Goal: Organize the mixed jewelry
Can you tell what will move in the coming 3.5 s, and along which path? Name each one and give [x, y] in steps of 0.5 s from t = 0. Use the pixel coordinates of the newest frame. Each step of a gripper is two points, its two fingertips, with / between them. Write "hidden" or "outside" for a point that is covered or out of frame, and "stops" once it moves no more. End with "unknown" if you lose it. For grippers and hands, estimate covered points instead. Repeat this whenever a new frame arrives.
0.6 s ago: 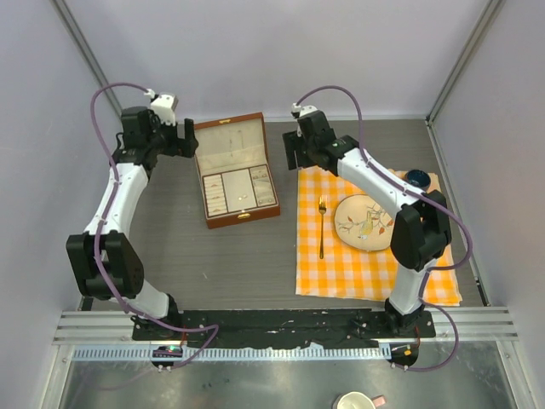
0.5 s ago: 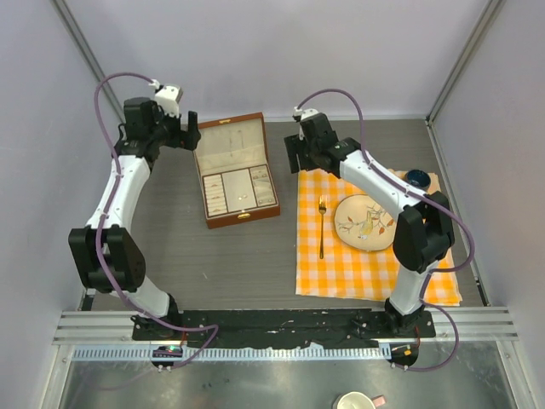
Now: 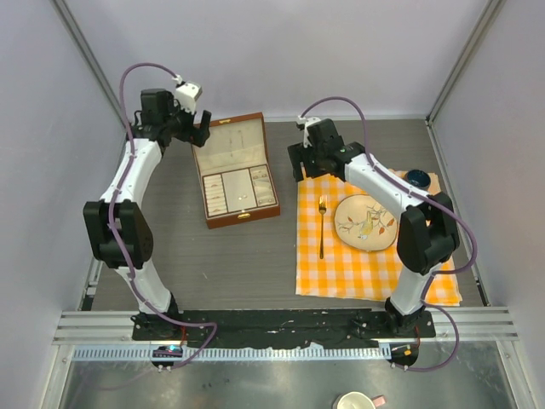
brown jewelry box: [237, 170] [238, 177] [240, 186] [240, 193] stops
robot's left gripper: [184, 122]/[209, 134] [196, 128]/[217, 141] [204, 166]/[224, 181] [207, 185]/[227, 203] [224, 182]/[244, 200] [223, 178]/[245, 196] [201, 156]/[230, 168] [148, 136]/[182, 135]
robot's right gripper: [295, 175]/[317, 168] [299, 181]/[321, 174] [304, 176]/[326, 169] [306, 177]/[328, 170] [307, 179]/[329, 171] [310, 183]/[331, 176] [335, 156]/[359, 152] [374, 123]/[403, 123]

